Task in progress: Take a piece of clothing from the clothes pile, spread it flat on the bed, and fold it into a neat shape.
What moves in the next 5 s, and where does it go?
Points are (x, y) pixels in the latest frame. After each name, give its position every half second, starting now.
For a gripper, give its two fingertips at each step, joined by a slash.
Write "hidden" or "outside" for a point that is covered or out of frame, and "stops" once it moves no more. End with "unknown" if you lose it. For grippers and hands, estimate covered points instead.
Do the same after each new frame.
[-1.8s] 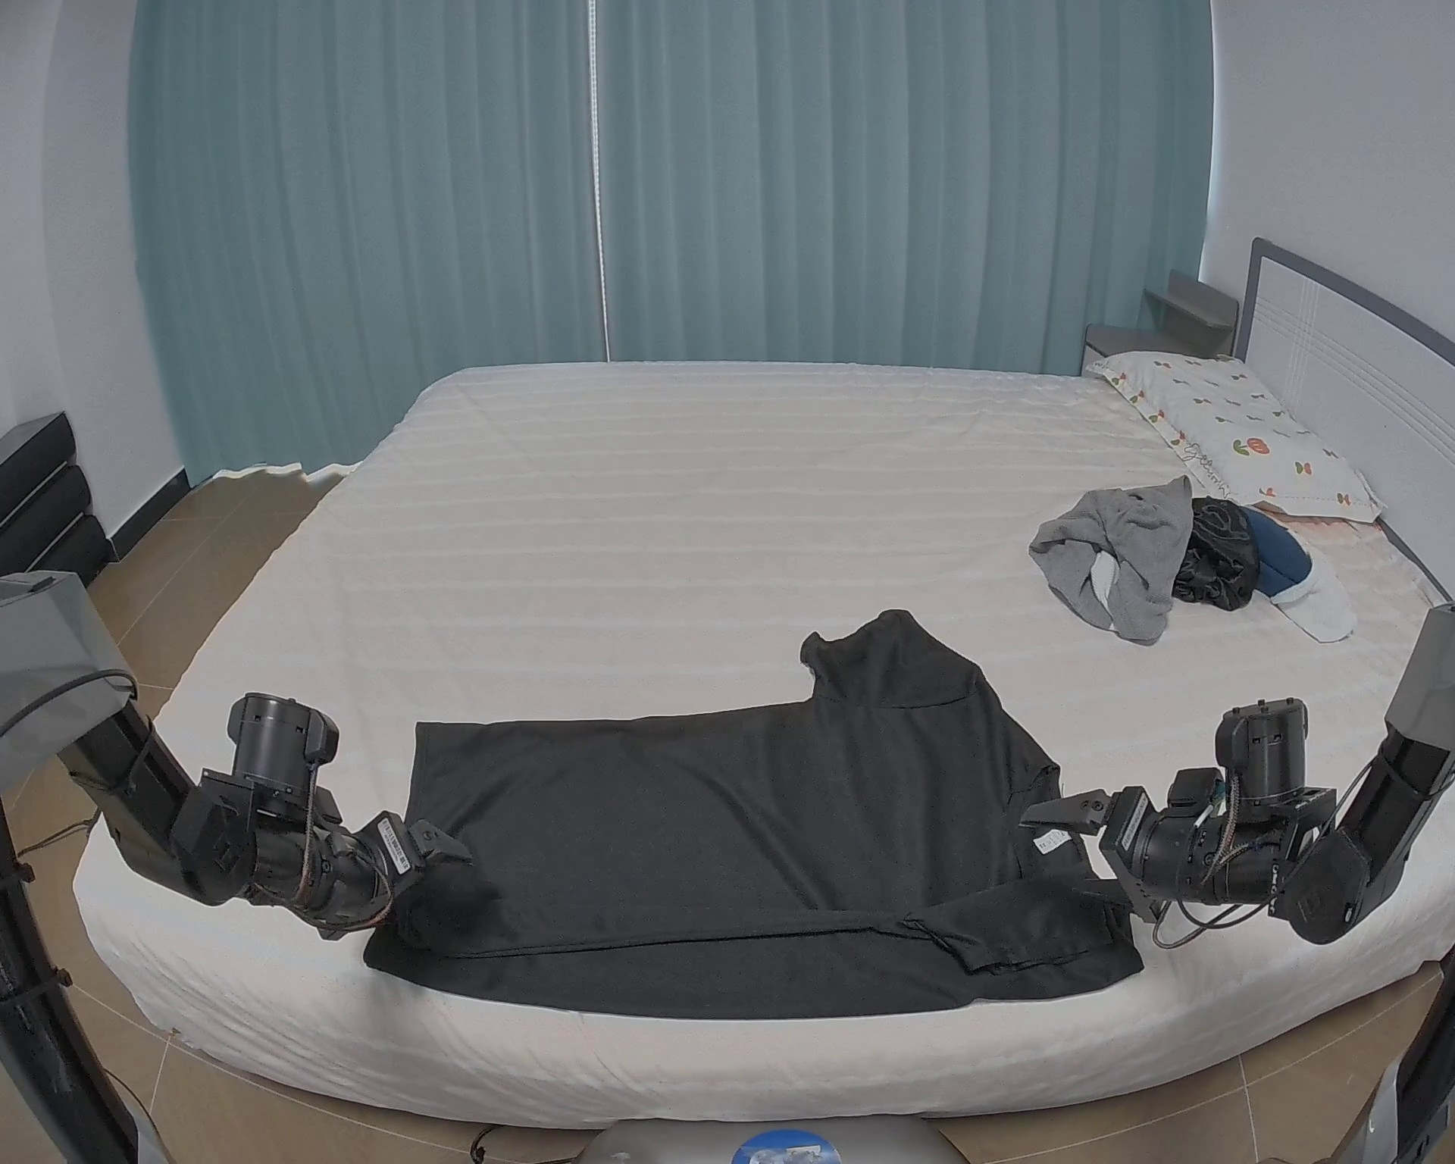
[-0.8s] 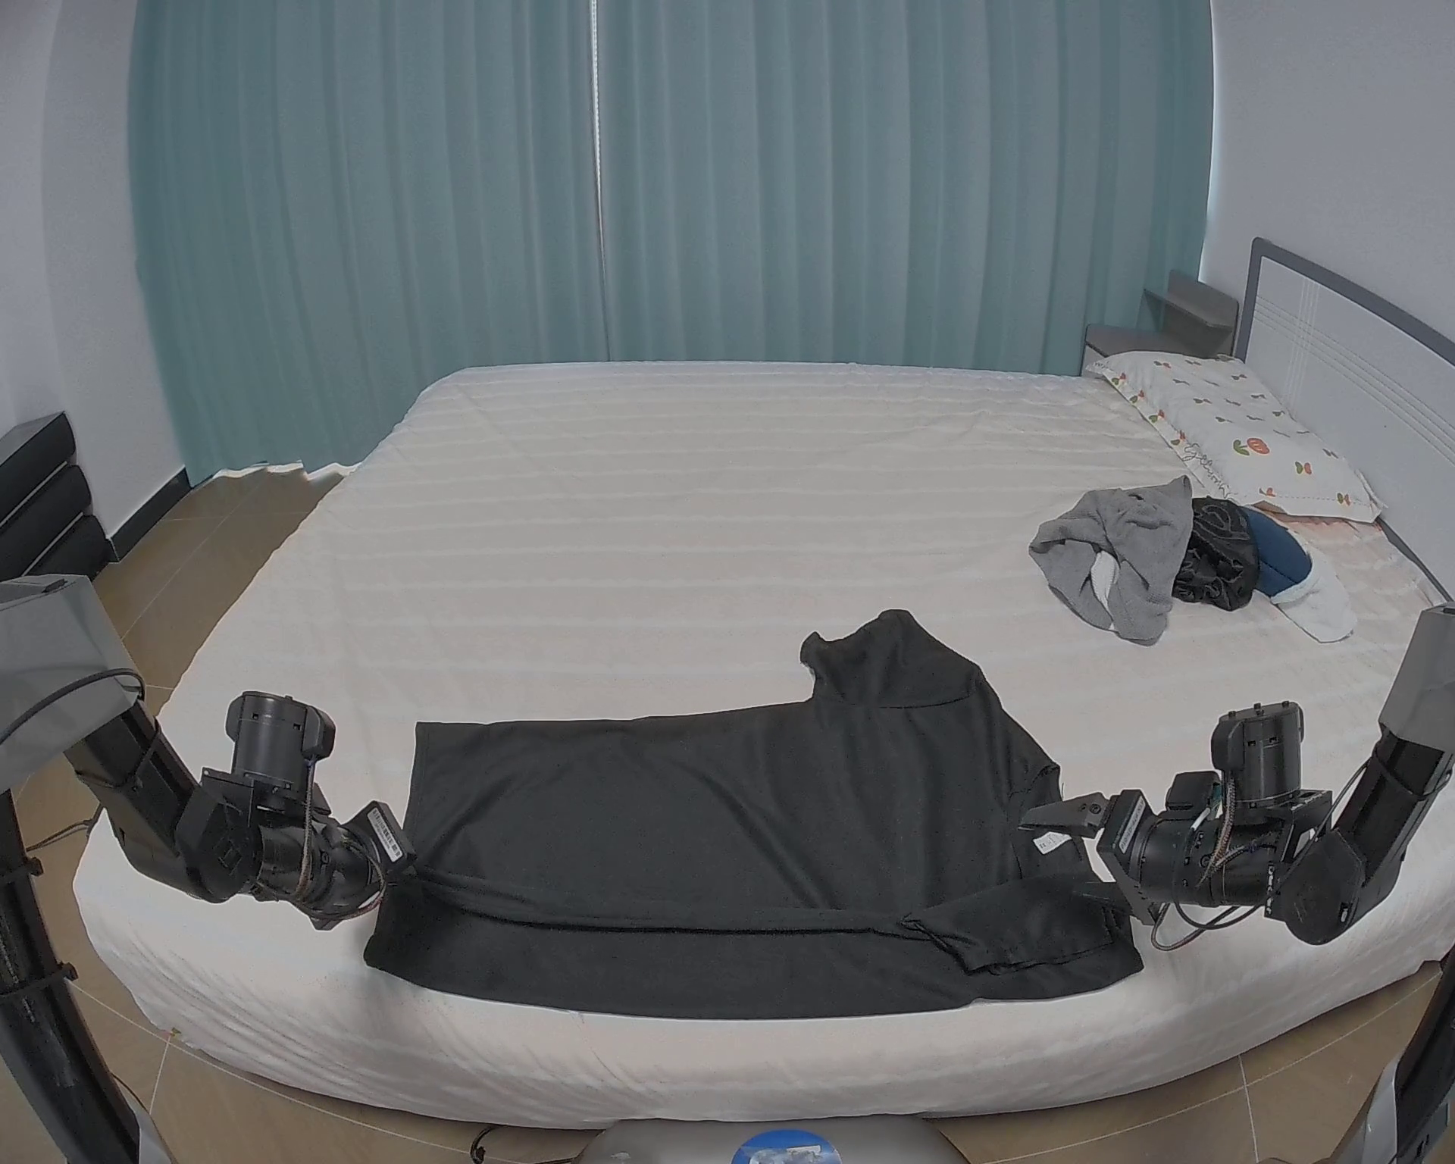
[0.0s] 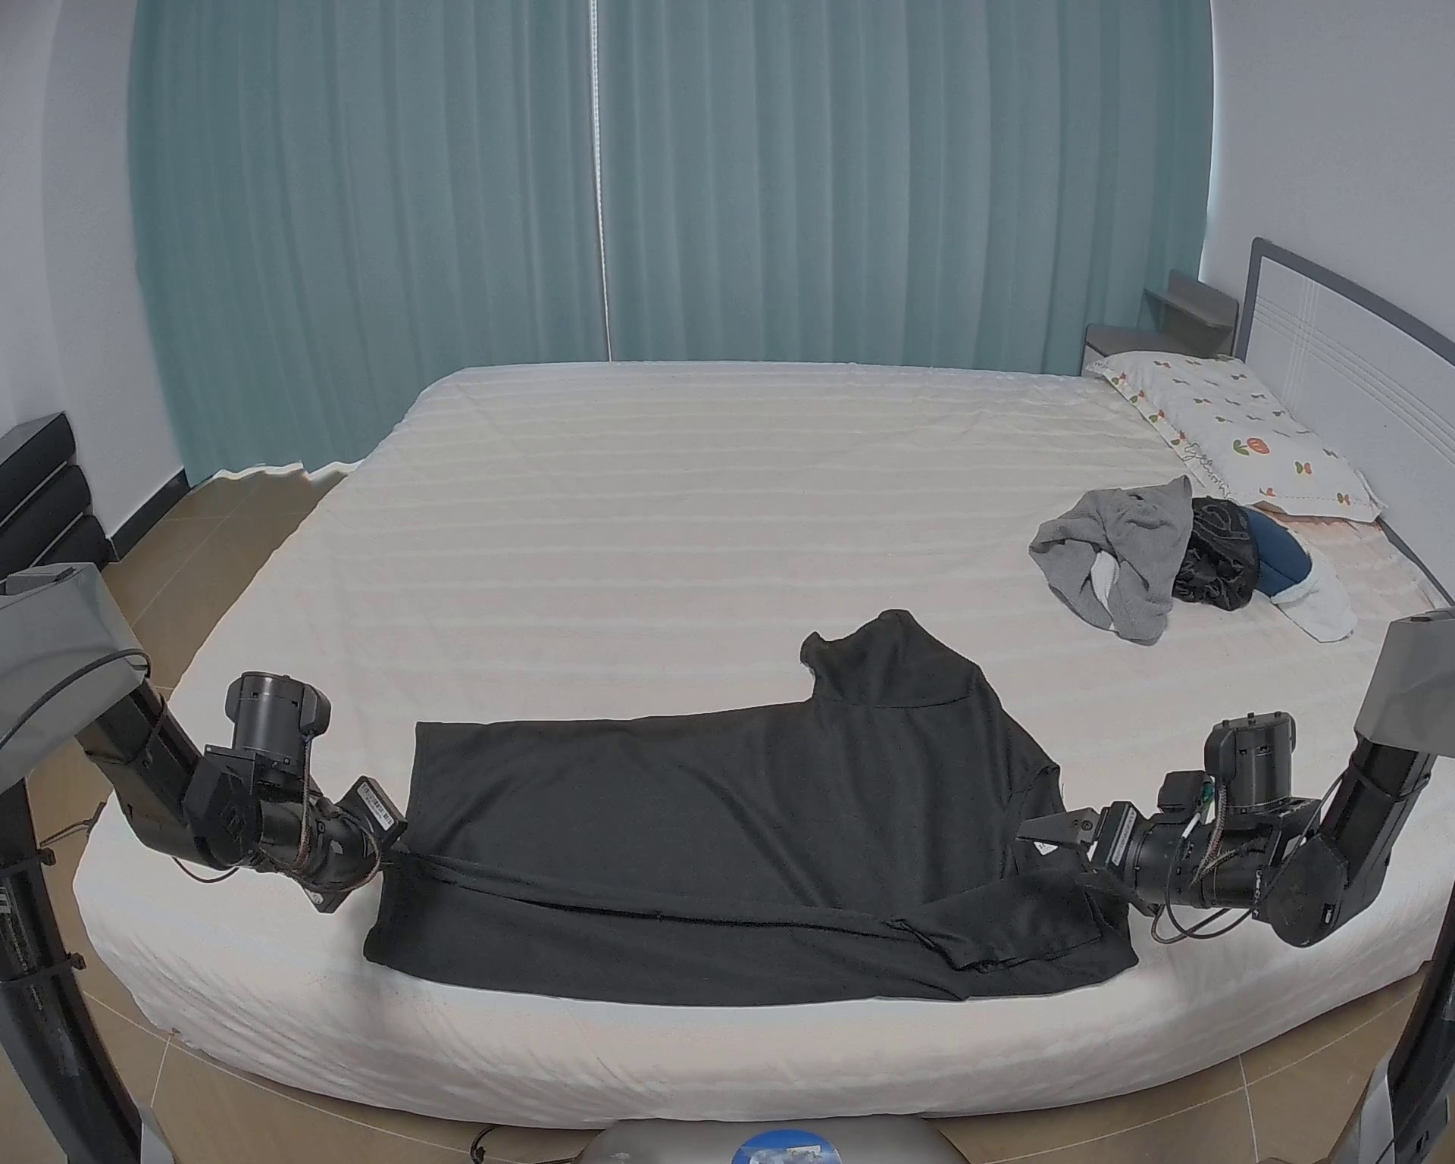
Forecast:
robot's left gripper: (402, 860)/(406, 856) (406, 863)/(409, 859) (406, 863)/(410, 859) (402, 873)/(406, 869) (361, 870)/(365, 865) (345, 888)/(349, 884) (322, 912)/(326, 908) (315, 955)/(319, 952) (317, 957)/(322, 954) (340, 916)/(345, 913) (354, 891)/(358, 888)
robot's right gripper: (1027, 821)/(1083, 867) (1028, 823)/(1086, 860) (1036, 847)/(1071, 866) (1078, 830)/(1081, 832) (1119, 822)/(1121, 824) (1147, 833)/(1150, 835) (1176, 863)/(1178, 865) (1184, 893)/(1186, 895) (1182, 898)/(1184, 900) (1137, 856)/(1140, 858) (1108, 829)/(1111, 831)

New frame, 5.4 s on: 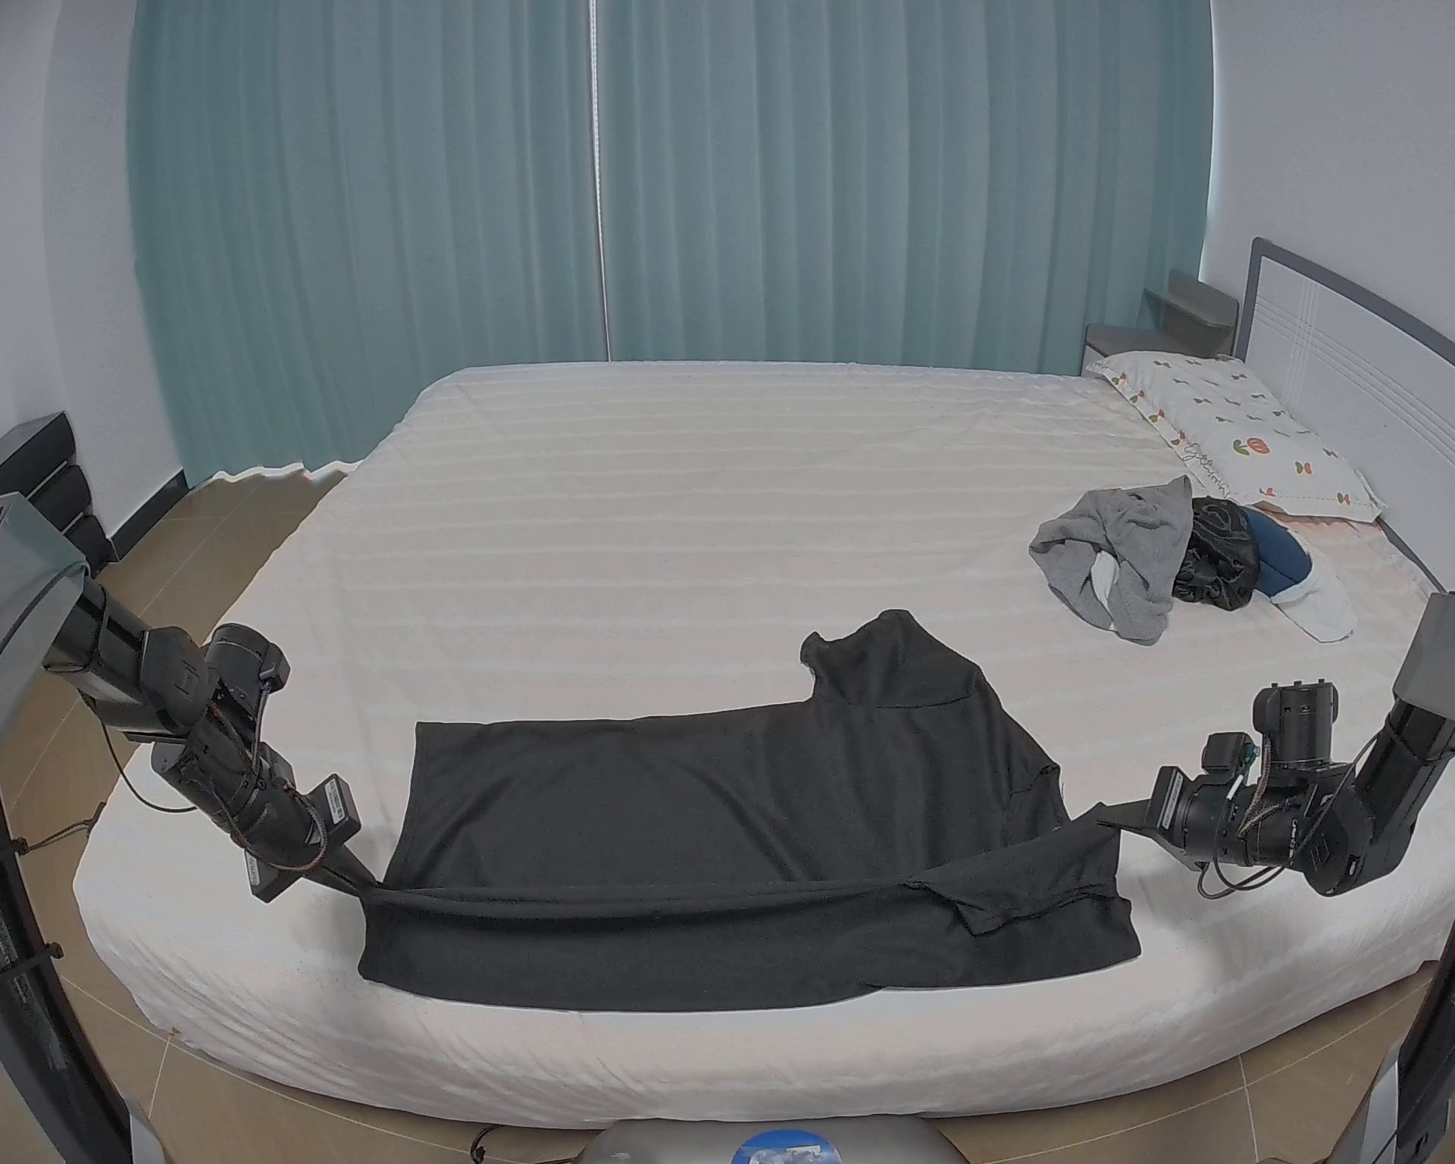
robot's left gripper: (372, 892)/(377, 889) (370, 883)/(375, 880) (354, 895)/(413, 851) (347, 890)/(417, 821) stops
robot's right gripper: (1107, 803)/(1110, 805) (1100, 803)/(1103, 805) (1071, 795)/(1101, 818) (1038, 800)/(1091, 863) (981, 839)/(1037, 918) (970, 825)/(1026, 903) (1007, 865)/(1010, 869) (1013, 869)/(1016, 874) (1001, 845)/(1031, 882) (1027, 809)/(1090, 878) (1015, 822)/(1079, 884)

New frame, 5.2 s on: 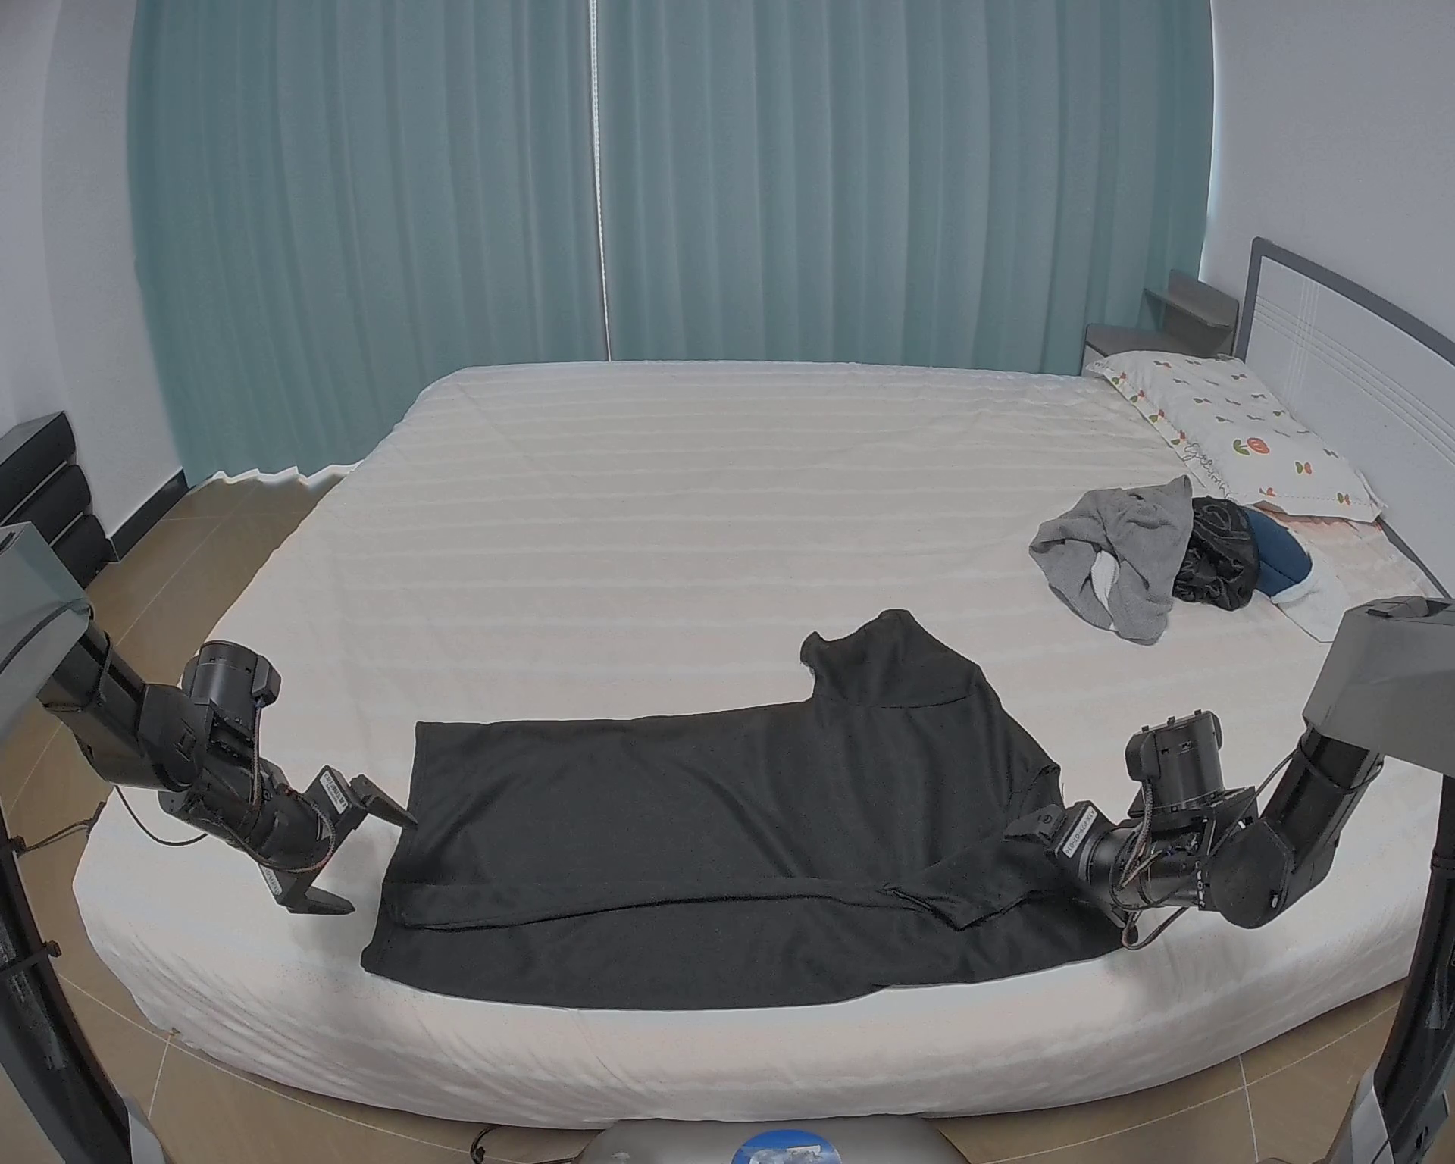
robot's right gripper: (1013, 823)/(1077, 885) (1035, 848)/(1049, 861) (1048, 856)/(1051, 859) (1029, 821)/(1091, 884) (997, 819)/(1058, 888) (1000, 839)/(1063, 905) (1045, 869)/(1048, 872) (1059, 862)/(1063, 865) (1068, 877)/(1072, 881) (1050, 904)/(1083, 930) (1047, 794)/(1106, 863)

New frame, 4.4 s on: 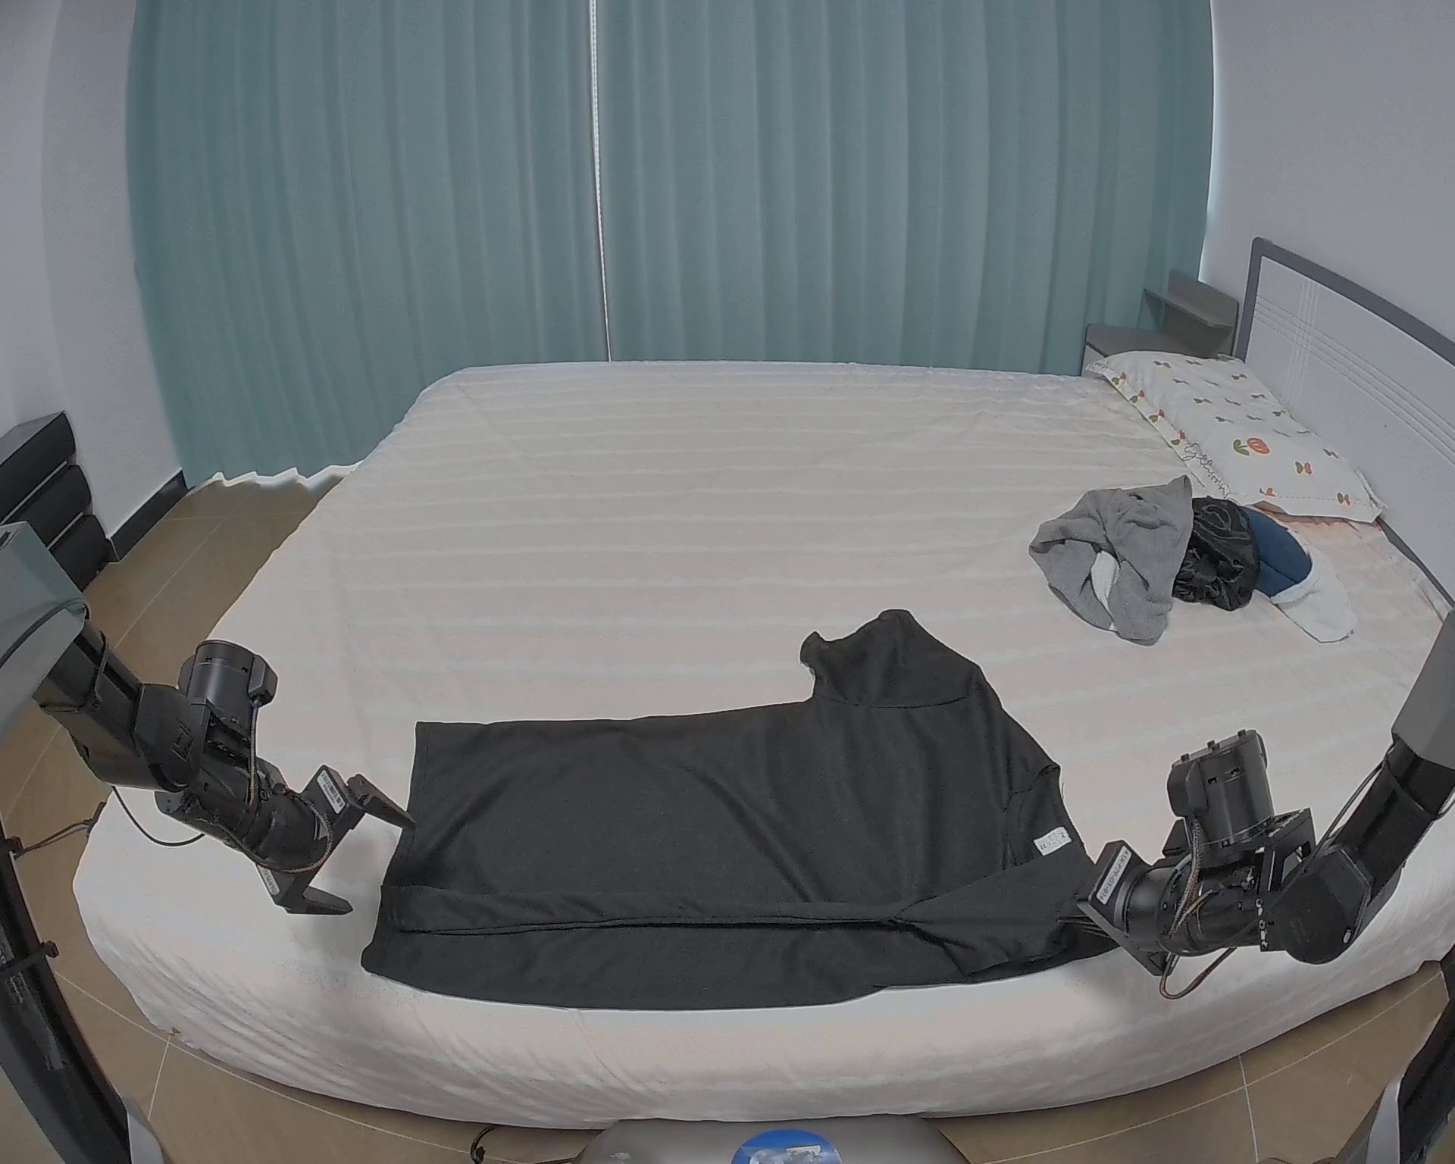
robot's left gripper: (350, 906)/(411, 828) (350, 906)/(412, 829) (388, 922)/(459, 847) (412, 930)/(497, 871) (405, 872)/(475, 800) (367, 818)/(415, 731) (397, 912)/(468, 840) (396, 897)/(467, 831) (407, 850)/(411, 846) (392, 836)/(396, 832) (396, 838)/(400, 834)
robot's right gripper: (1064, 905)/(1074, 914) (1047, 816)/(1109, 883) (1045, 756)/(1099, 827) (1038, 762)/(1088, 835) (1038, 763)/(1087, 837) (1040, 768)/(1088, 841) (1040, 774)/(1089, 847) (1041, 770)/(1089, 842) (1042, 783)/(1096, 847) (1040, 811)/(1096, 854) (1023, 801)/(1078, 836)

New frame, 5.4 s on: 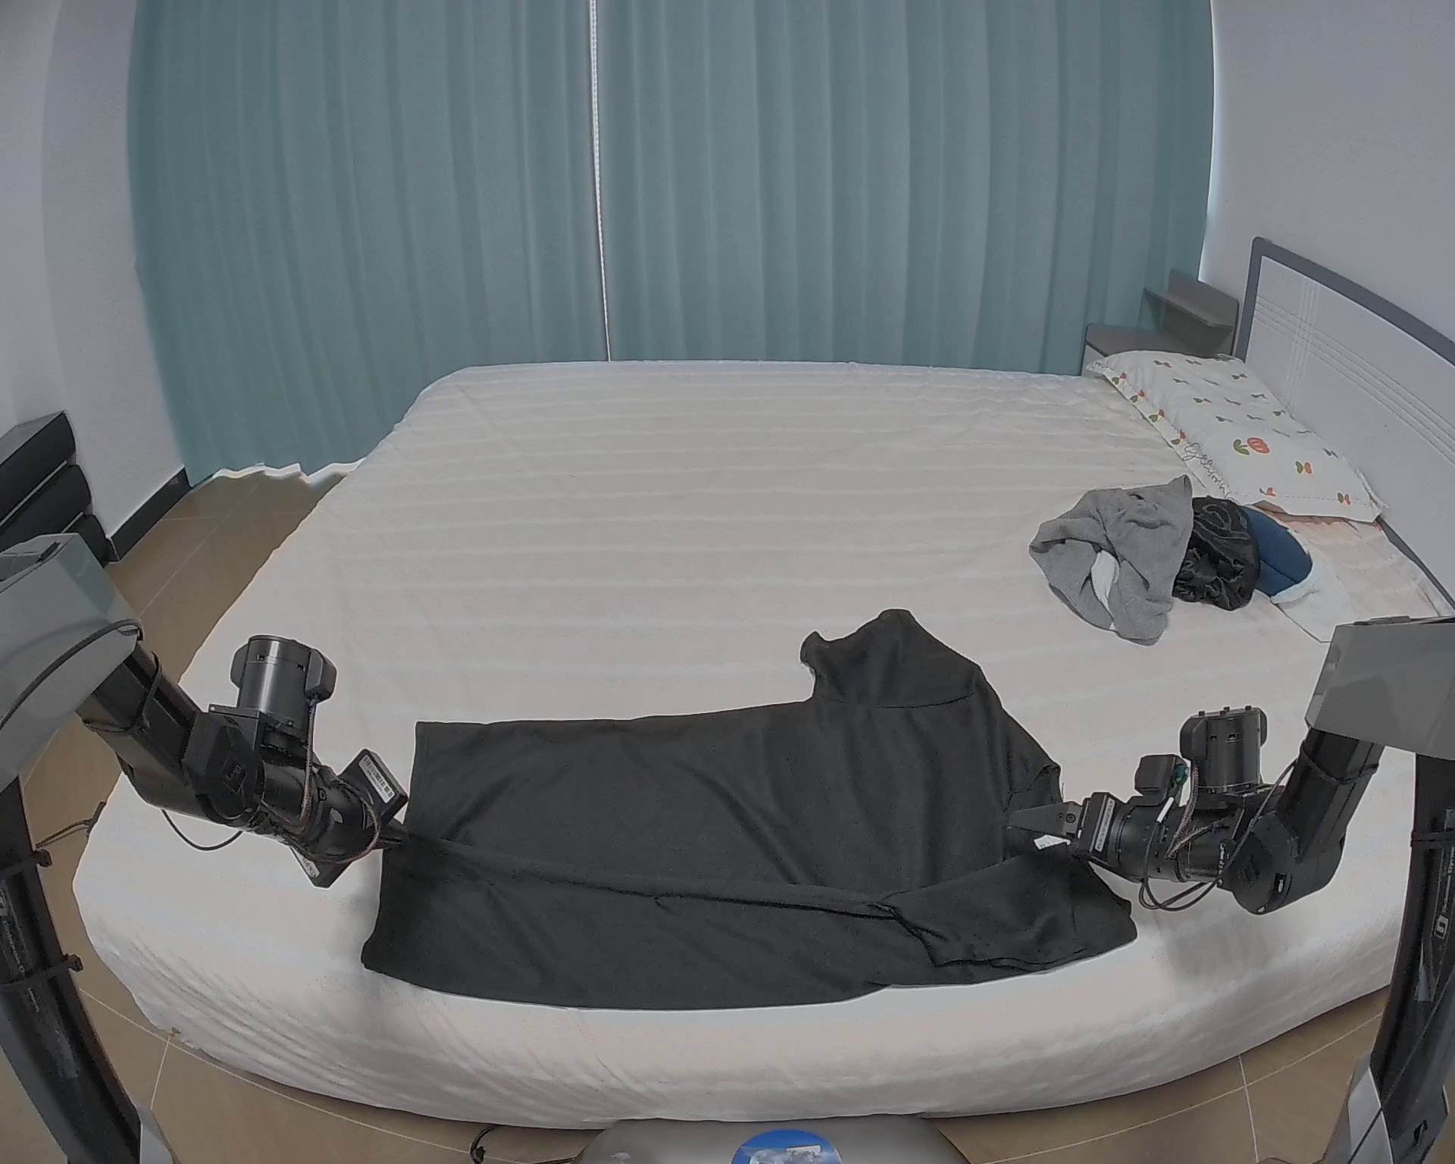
black T-shirt: (757, 837) (757, 837) (756, 835) (755, 834) (751, 834) (734, 837) (725, 838) stops
robot's left gripper: (399, 839)/(403, 834) (400, 840)/(404, 836) (409, 841)/(413, 837) (376, 872)/(441, 801) (389, 873)/(444, 790) (373, 834)/(426, 749) (354, 739)/(410, 669) (378, 739)/(439, 691) (411, 720)/(416, 716) (403, 708)/(406, 704) (399, 702)/(402, 699)
robot's right gripper: (1019, 813)/(1071, 839) (1056, 818)/(1059, 819) (1065, 800)/(1068, 802) (1039, 774)/(1088, 814) (1046, 744)/(1083, 804) (1041, 740)/(1079, 800) (1018, 729)/(1067, 790) (992, 702)/(1049, 758) (975, 654)/(1039, 703) (923, 629)/(988, 668) (898, 659)/(954, 691)

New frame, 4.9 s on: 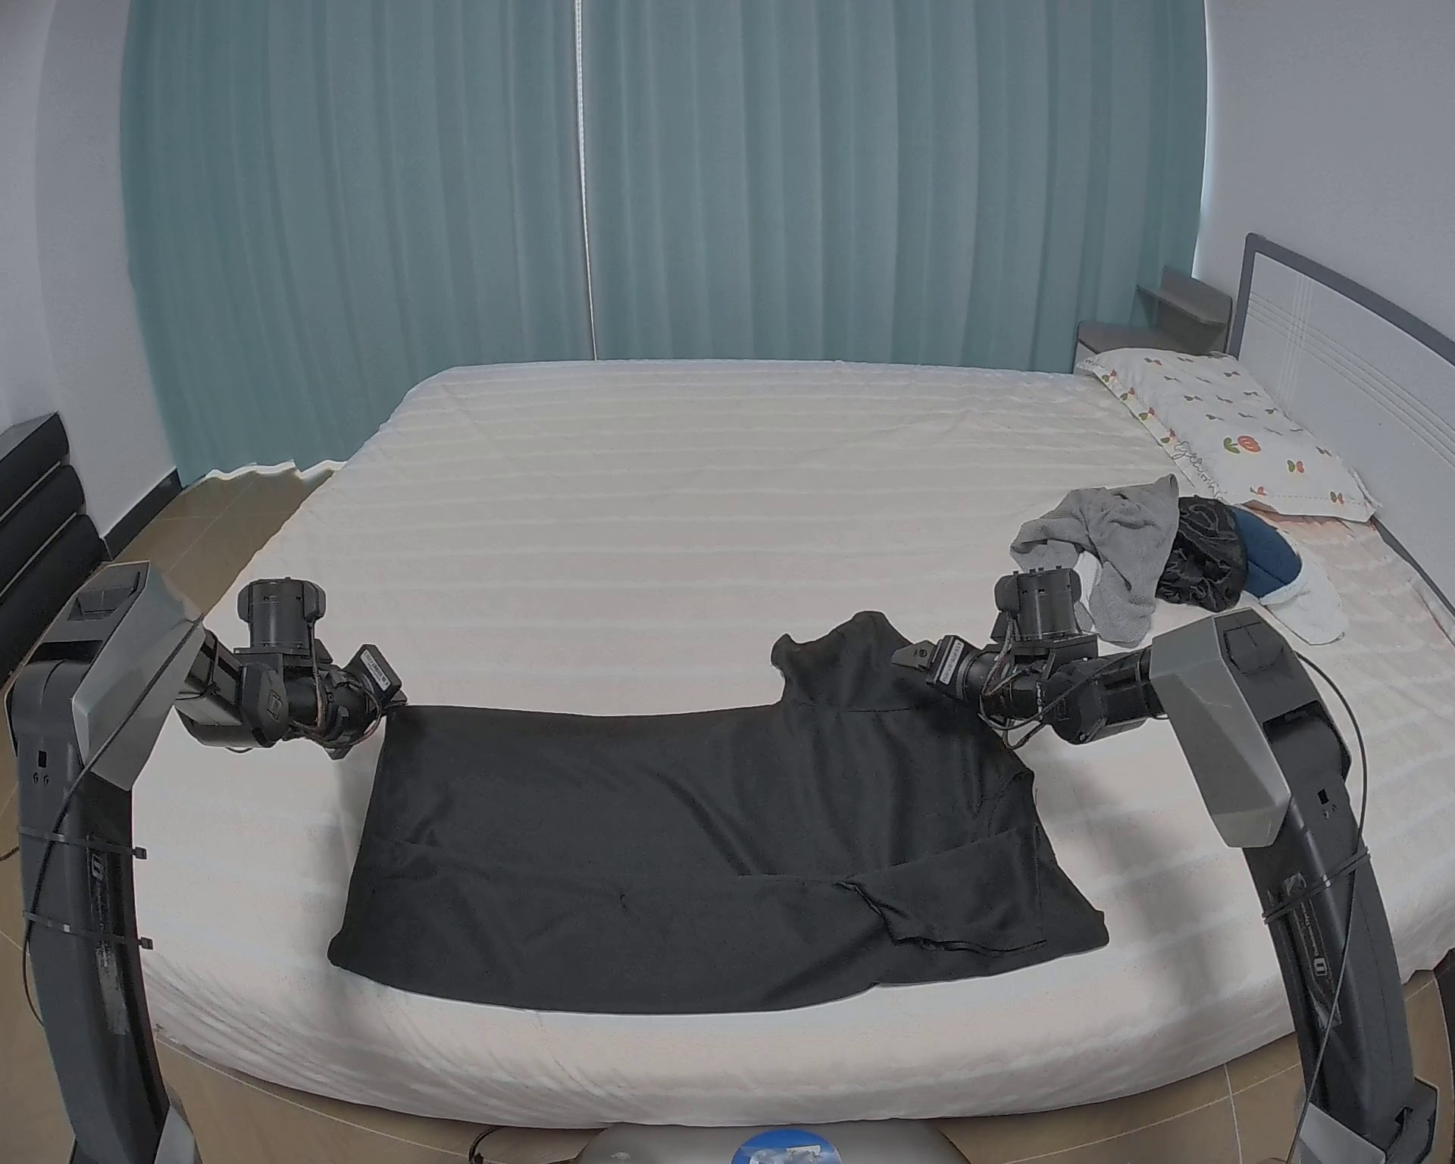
robot's left gripper: (400, 703)/(403, 699) (399, 702)/(402, 698) (397, 701)/(401, 697) (397, 703)/(400, 699) (389, 694)/(392, 691) (376, 676)/(379, 672) (376, 673)/(379, 669) (379, 683)/(382, 679) (379, 688)/(383, 684) (372, 672)/(375, 668) (362, 648)/(365, 644)
robot's right gripper: (897, 653)/(962, 690) (931, 673)/(935, 676) (907, 648)/(962, 682) (925, 643)/(956, 663) (942, 636)/(945, 639) (973, 611)/(976, 614) (931, 611)/(983, 648) (903, 649)/(958, 684) (937, 660)/(941, 662) (958, 619)/(962, 622) (981, 605)/(984, 607)

